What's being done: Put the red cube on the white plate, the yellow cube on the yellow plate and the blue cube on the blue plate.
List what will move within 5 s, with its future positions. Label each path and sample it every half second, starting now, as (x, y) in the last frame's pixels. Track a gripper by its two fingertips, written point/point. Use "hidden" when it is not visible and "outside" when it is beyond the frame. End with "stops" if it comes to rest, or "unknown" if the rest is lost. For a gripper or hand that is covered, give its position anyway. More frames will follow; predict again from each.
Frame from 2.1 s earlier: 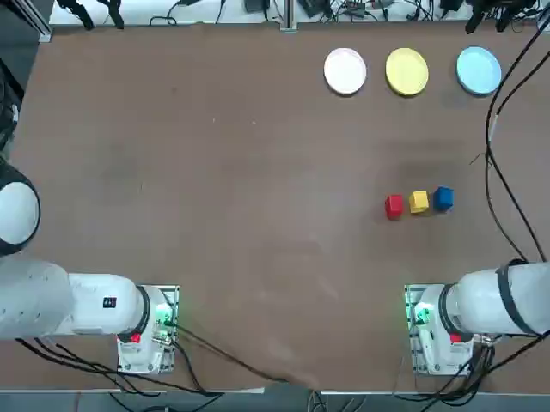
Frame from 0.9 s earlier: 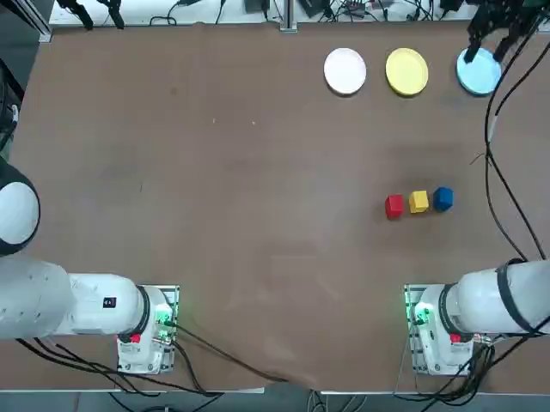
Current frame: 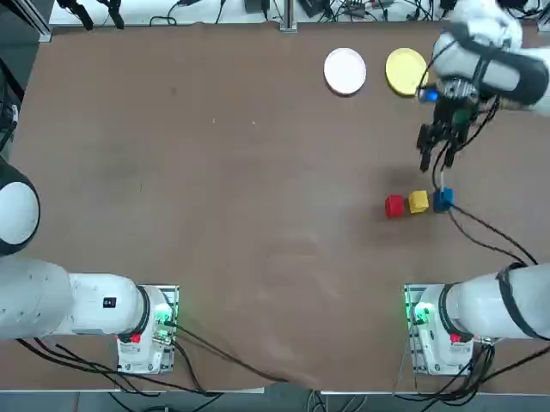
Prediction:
red cube: (394, 206) (394, 206) (394, 206) (395, 203) (395, 199) (393, 184) (379, 131) (364, 79) (358, 76) (351, 72) (350, 72)
right gripper: (424, 171)/(448, 167) (396, 193)/(420, 190) (391, 203)/(413, 200) (389, 201)/(411, 199) (388, 200)/(408, 197) (383, 186)/(403, 184) (370, 134)/(389, 132) (356, 82)/(375, 80) (350, 78)/(368, 77) (344, 75)/(362, 74) (360, 82)/(380, 80)

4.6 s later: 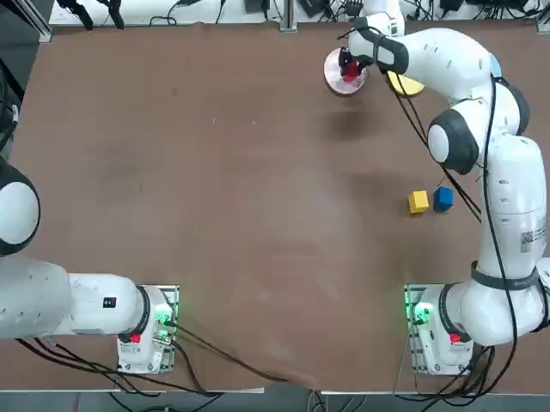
yellow cube: (418, 202) (418, 202) (418, 202) (418, 202) (418, 202) (418, 202) (418, 202) (419, 202) (421, 188) (424, 133) (421, 75)
right gripper: (343, 75)/(360, 73) (366, 84)/(386, 83) (390, 93)/(412, 92) (413, 102)/(438, 102) (413, 140)/(437, 140) (413, 178)/(435, 178) (411, 200)/(433, 200) (409, 203)/(432, 204) (410, 190)/(432, 190) (414, 134)/(435, 133) (411, 77)/(432, 73)

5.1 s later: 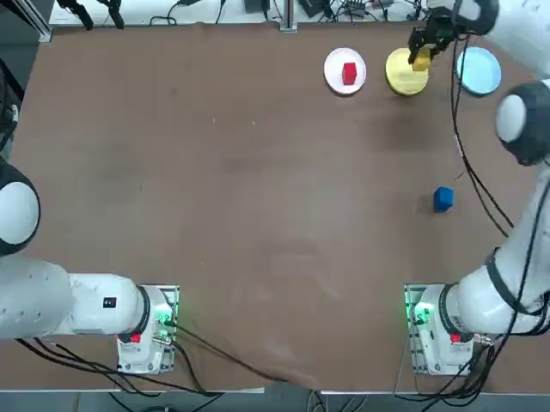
yellow cube: (420, 60) (412, 67) (408, 70) stops
right gripper: (411, 63)/(431, 58) (403, 71)/(423, 67) (398, 70)/(419, 68) (403, 53)/(424, 53) (433, 48)/(457, 47) (445, 91)/(469, 91) (447, 150)/(470, 151) (446, 185)/(468, 188) (443, 192)/(465, 195) (440, 194)/(462, 197) (438, 193)/(459, 197)

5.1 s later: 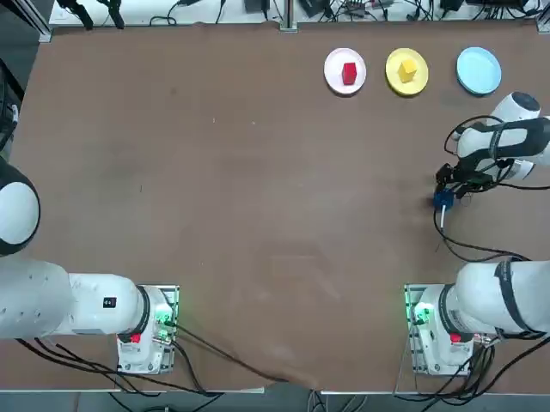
blue cube: (443, 198) (443, 198) (443, 198) (445, 194) (453, 168) (482, 92) (488, 65) (485, 71) stops
right gripper: (437, 193)/(459, 197) (435, 193)/(456, 197) (434, 196)/(455, 200) (435, 192)/(456, 195) (443, 167)/(464, 169) (471, 91)/(493, 92) (479, 67)/(498, 64) (476, 72)/(495, 70) (474, 71)/(495, 68) (477, 52)/(499, 49) (492, 25)/(517, 20)

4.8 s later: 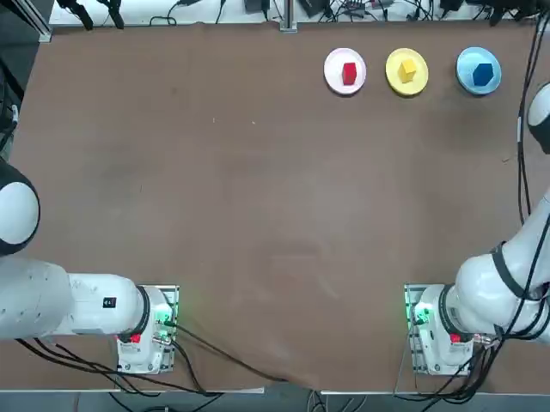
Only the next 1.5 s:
right gripper: (492, 25)/(517, 20) outside outside (453, 26)/(480, 25)

